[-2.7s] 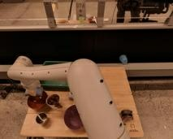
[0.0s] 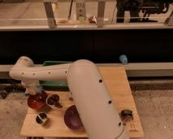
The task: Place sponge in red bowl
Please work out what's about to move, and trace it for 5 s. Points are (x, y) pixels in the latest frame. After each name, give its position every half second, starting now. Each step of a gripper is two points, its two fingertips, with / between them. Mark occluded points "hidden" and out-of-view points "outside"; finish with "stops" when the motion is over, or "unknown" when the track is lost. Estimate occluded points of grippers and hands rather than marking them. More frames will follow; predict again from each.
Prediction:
blue sponge: (34, 91) (34, 90) (34, 90) (34, 90) (34, 90) (34, 90) (34, 90) (34, 91) (34, 94) (36, 99) (37, 102)
robot's right gripper: (38, 85)/(35, 94) (38, 86)/(35, 93) (38, 87)/(36, 93) (36, 88)/(36, 90) (37, 89)/(36, 90) (38, 89)/(38, 90) (39, 89)/(39, 91) (39, 86)/(36, 97) (40, 82)/(35, 100) (39, 82)/(34, 100) (41, 82)/(34, 99)

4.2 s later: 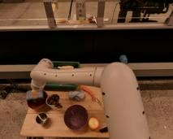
blue sponge: (35, 95) (37, 102) stops

